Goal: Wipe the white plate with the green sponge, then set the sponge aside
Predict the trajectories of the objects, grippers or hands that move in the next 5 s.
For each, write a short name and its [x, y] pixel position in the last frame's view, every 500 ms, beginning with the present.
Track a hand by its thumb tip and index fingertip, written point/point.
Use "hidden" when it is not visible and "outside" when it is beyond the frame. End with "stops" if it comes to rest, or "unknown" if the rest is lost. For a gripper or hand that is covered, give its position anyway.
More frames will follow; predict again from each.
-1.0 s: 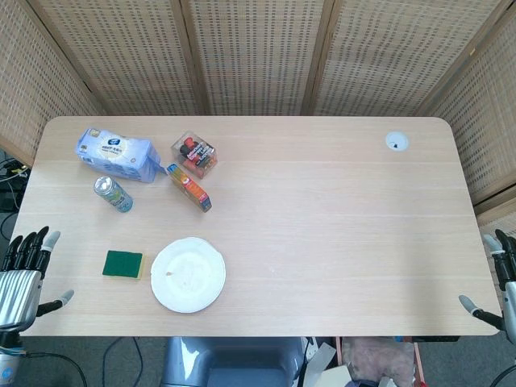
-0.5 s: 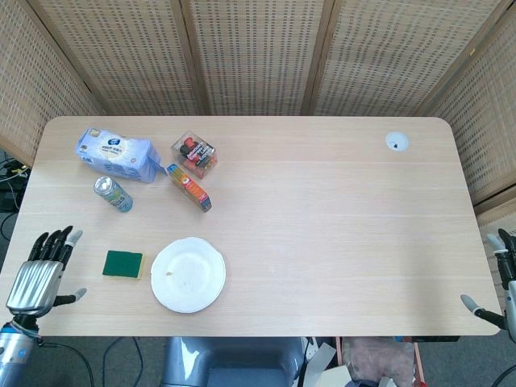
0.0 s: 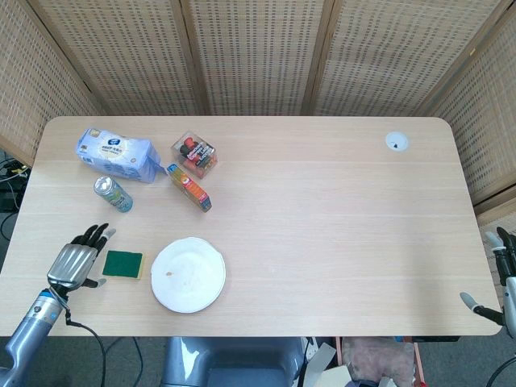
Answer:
green and yellow sponge: [123, 264] [123, 264] [124, 264] [138, 252] [162, 258] [167, 262] [167, 258] [173, 253] [169, 252] [163, 243] [169, 250]
left robot hand: [105, 281]/[114, 230] [118, 281]/[129, 240] [119, 280]/[131, 246] [133, 266]/[152, 238] [161, 270]/[182, 248] [167, 274]/[188, 253] [171, 271]/[191, 260] [178, 268]/[198, 258] [174, 266]/[194, 258] [169, 257]/[189, 248] [176, 261]/[197, 257]

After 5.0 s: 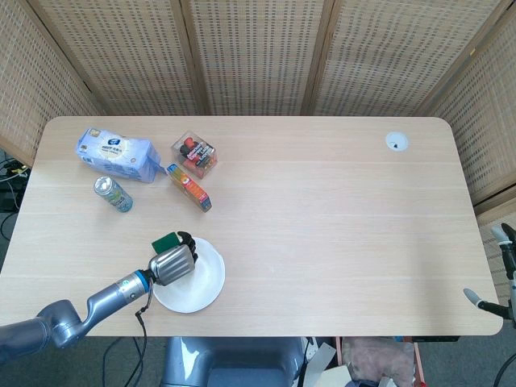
green and yellow sponge: [169, 250] [172, 254] [170, 252] [172, 252] [178, 252] [182, 276] [182, 283] [183, 276] [180, 274] [177, 257] [136, 243]
left robot hand: [176, 261]/[197, 257] [178, 264]/[198, 263] [176, 261]/[196, 260] [179, 263]/[199, 260] [184, 266]/[204, 259] [183, 285]/[204, 272] [181, 289]/[201, 273] [180, 281]/[200, 263] [178, 279]/[197, 260] [170, 266]/[192, 242] [130, 255]/[149, 226]
right robot hand: [465, 290]/[493, 228] [466, 290]/[493, 228] [465, 291]/[492, 229] [464, 291]/[491, 229] [463, 291]/[490, 229] [460, 290]/[484, 229] [460, 290]/[482, 229] stops

